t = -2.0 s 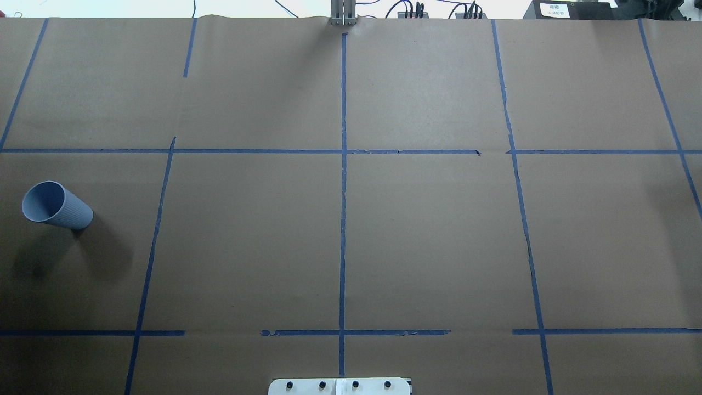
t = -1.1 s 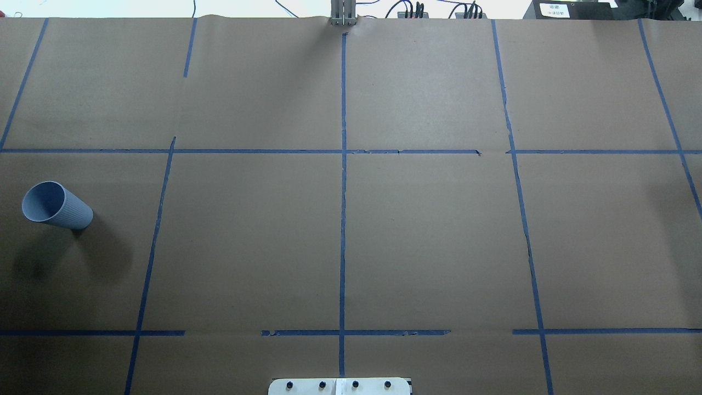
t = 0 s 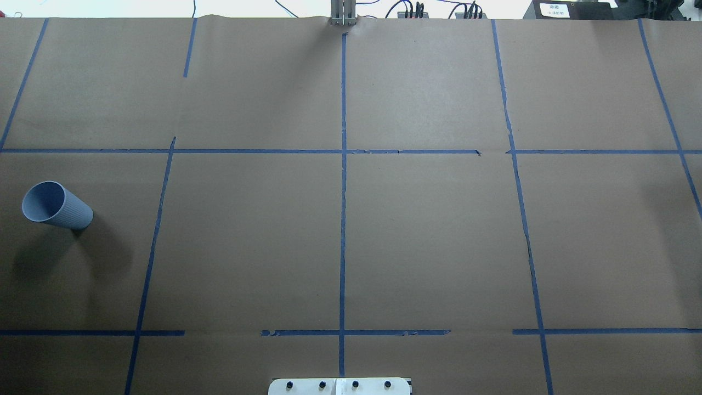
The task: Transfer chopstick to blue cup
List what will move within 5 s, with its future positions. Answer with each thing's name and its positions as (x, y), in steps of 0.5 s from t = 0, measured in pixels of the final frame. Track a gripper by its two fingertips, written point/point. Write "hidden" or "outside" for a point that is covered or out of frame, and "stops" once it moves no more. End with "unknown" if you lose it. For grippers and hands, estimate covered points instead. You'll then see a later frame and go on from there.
blue cup: (57, 205) (57, 205) (57, 205) (57, 205) (57, 205) (62, 199) (112, 161) (245, 172) (303, 186) (329, 198) (335, 201)
robot's left gripper: outside outside/(34, 196) outside/(44, 209) (5, 215)/(48, 211) (22, 215)/(45, 213) (42, 209)/(44, 208) (77, 165)/(79, 164) (228, 177)/(230, 177) (307, 190)/(309, 190) (321, 202)/(324, 202) (305, 199)/(340, 191)

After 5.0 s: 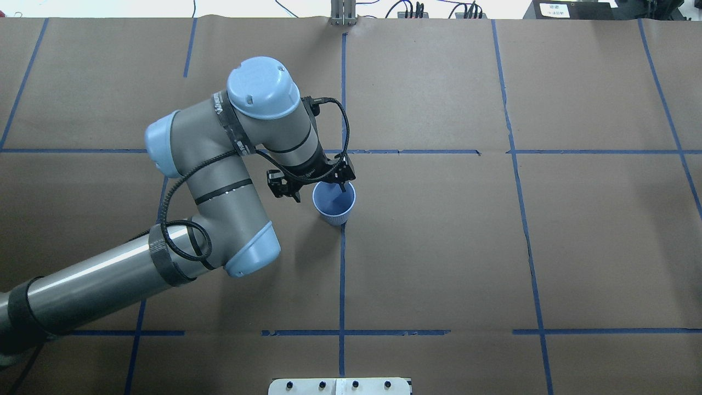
robot's left gripper: (303, 197)/(339, 188) (233, 150)/(282, 139) (187, 132)/(239, 124) (179, 131)/(233, 122) (178, 131)/(232, 122) (164, 125)/(218, 116) (148, 118)/(203, 108) (149, 119)/(203, 108) (138, 118)/(193, 107) (83, 95)/(140, 86) outside/(43, 77)

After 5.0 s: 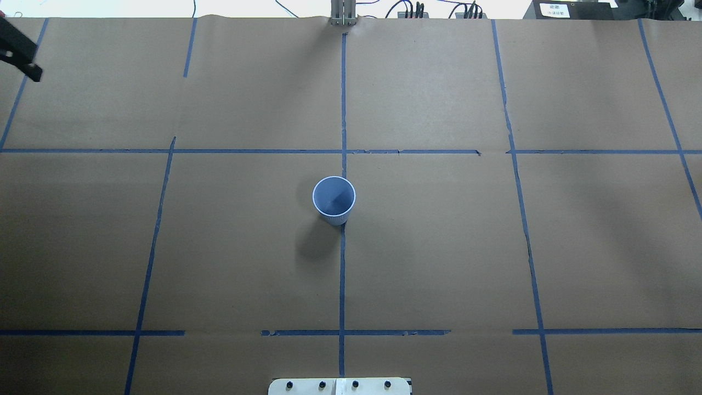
pink chopstick: hidden (667, 66) (508, 87) (390, 132) (327, 176) (325, 201) (327, 213) stops
robot's left gripper: outside/(37, 77) outside outside outside outside outside outside outside outside stops
robot's right gripper: outside outside (512, 98)/(517, 99) (376, 139)/(382, 140) (324, 175)/(329, 176) (315, 202)/(320, 202) (310, 204)/(330, 207) (353, 152)/(407, 162) (531, 136)/(587, 137) (691, 137)/outside outside

